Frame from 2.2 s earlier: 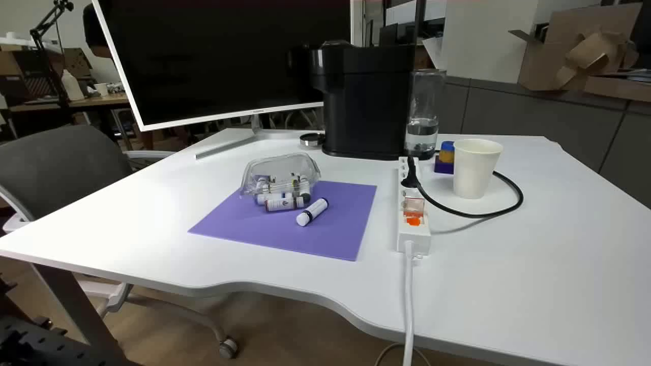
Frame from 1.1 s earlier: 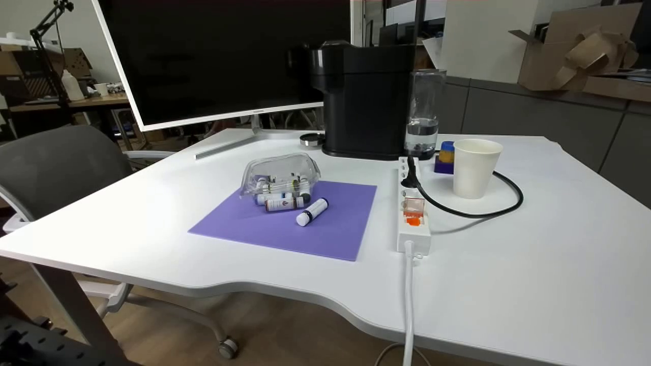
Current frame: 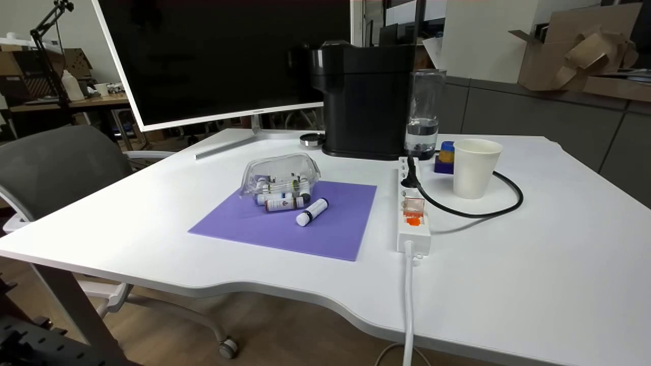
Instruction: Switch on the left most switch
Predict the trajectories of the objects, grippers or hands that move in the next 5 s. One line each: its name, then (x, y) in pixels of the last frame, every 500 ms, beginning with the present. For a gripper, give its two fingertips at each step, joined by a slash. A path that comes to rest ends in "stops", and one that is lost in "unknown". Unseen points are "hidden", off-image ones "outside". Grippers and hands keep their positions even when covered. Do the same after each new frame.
gripper: outside outside outside (414, 22)/(328, 42) (466, 97)/(373, 106) (475, 97)/(385, 108) (451, 104)/(397, 114) (420, 144)/(402, 143) (417, 179)/(417, 179) (436, 199)/(435, 199) (431, 203)/(430, 203)

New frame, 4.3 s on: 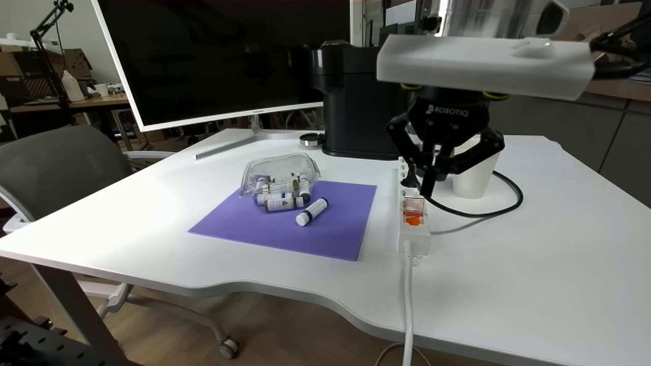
gripper: (429, 194)/(428, 193) (435, 201)/(435, 201) (433, 205)/(432, 205) (429, 216)/(428, 216) (427, 215)/(426, 215) (421, 211)/(420, 211) (418, 212)/(417, 212) (417, 212)/(416, 212) (414, 210)/(414, 210) (418, 203)/(417, 203) (414, 208)/(414, 208)

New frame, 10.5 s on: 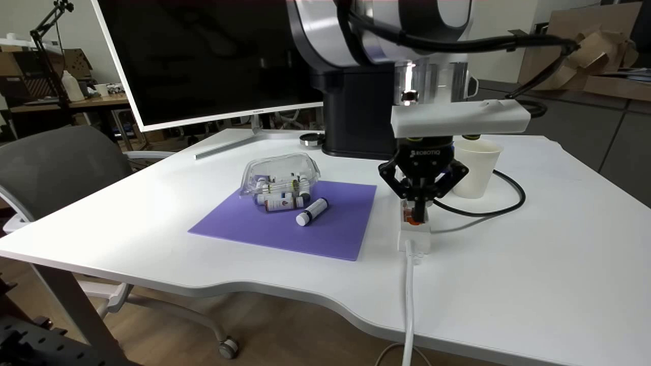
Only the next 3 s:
gripper: (419, 220)/(419, 220) (422, 217)/(421, 217) (416, 215)/(415, 215) (416, 218)/(416, 218) (417, 220)/(417, 220) (407, 215)/(407, 215) (391, 172)/(379, 171)

